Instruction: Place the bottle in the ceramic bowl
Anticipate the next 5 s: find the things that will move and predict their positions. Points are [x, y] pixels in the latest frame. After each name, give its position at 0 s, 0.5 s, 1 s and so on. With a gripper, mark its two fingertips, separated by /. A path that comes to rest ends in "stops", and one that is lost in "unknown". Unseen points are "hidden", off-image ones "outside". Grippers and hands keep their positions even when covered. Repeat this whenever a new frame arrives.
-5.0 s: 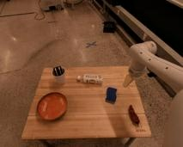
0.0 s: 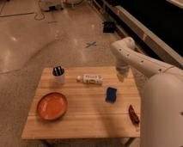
robot's right gripper: [125, 75]/[119, 83] [120, 73]/[116, 80] [113, 73]/[110, 81] [114, 73]/[111, 82] [111, 71]/[108, 79] [108, 71]/[106, 79] [107, 71]/[106, 79] [107, 70]/[105, 77] [110, 72]/[108, 79] [106, 71]/[105, 79] [107, 73]/[106, 80]

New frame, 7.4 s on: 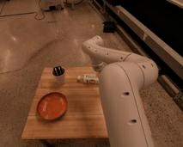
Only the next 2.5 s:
robot's right gripper: [103, 76]/[102, 83] [104, 75]/[103, 83] [102, 72]/[101, 84] [96, 70]/[97, 83] [93, 70]/[94, 83] [90, 74]/[91, 86]

